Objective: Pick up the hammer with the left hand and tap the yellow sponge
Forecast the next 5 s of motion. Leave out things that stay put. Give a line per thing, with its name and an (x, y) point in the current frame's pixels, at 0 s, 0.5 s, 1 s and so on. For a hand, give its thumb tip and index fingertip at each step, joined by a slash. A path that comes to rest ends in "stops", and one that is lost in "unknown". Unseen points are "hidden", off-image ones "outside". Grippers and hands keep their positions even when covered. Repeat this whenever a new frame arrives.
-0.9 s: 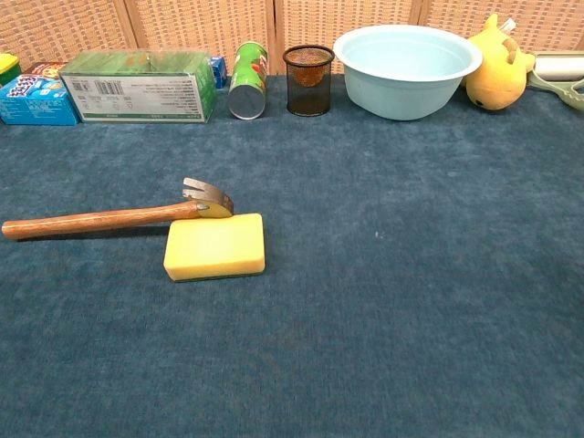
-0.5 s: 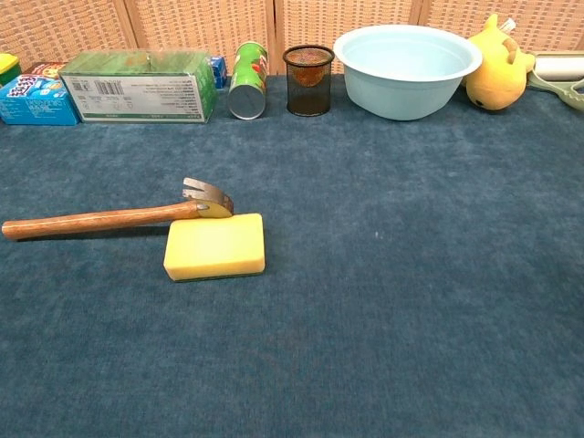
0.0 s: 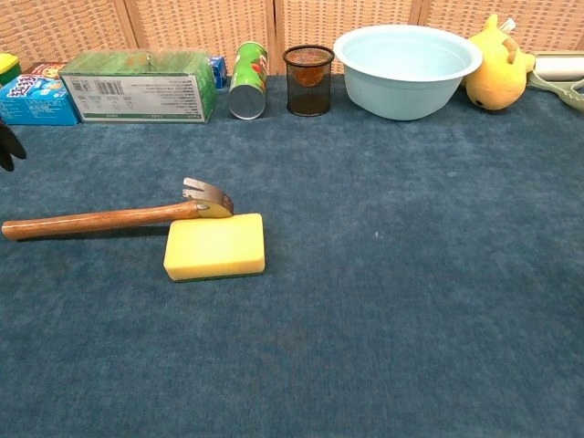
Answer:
wooden-handled claw hammer: (130, 215) (130, 215) (130, 215) (131, 218) (119, 222) (114, 178) (99, 169) (88, 163) (105, 173) (112, 188) (111, 199)
five-fingered robot hand: (0, 203)/(12, 170) (89, 224)/(101, 193) (124, 230)/(135, 207) (148, 233)/(162, 227) (133, 233)/(137, 239) (107, 204)/(109, 205) (93, 191)/(98, 200) (73, 188)/(104, 188) (102, 184)/(115, 200) (116, 200)/(126, 215) (115, 211)/(124, 227)

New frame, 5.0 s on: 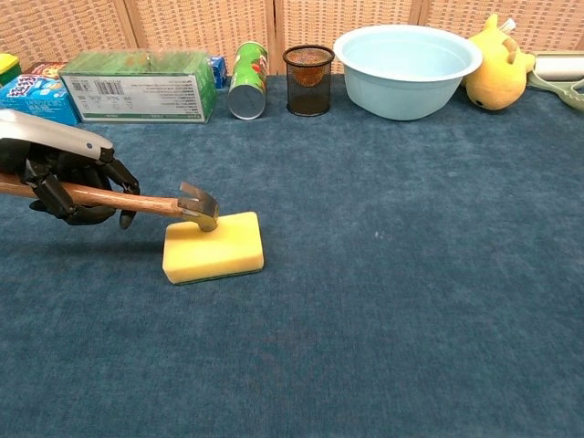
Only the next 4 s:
wooden-handled claw hammer: (111, 199) (111, 165) (107, 164) (108, 189) (88, 127) (116, 146) (145, 186) (150, 193) (150, 193)
five-fingered robot hand: (115, 211)/(124, 227) (120, 184)/(126, 198) (119, 188)/(122, 199) (121, 211)/(125, 222) (95, 151)/(101, 162) (125, 167)/(137, 171) (139, 196)/(163, 140) (37, 198)/(67, 111) outside

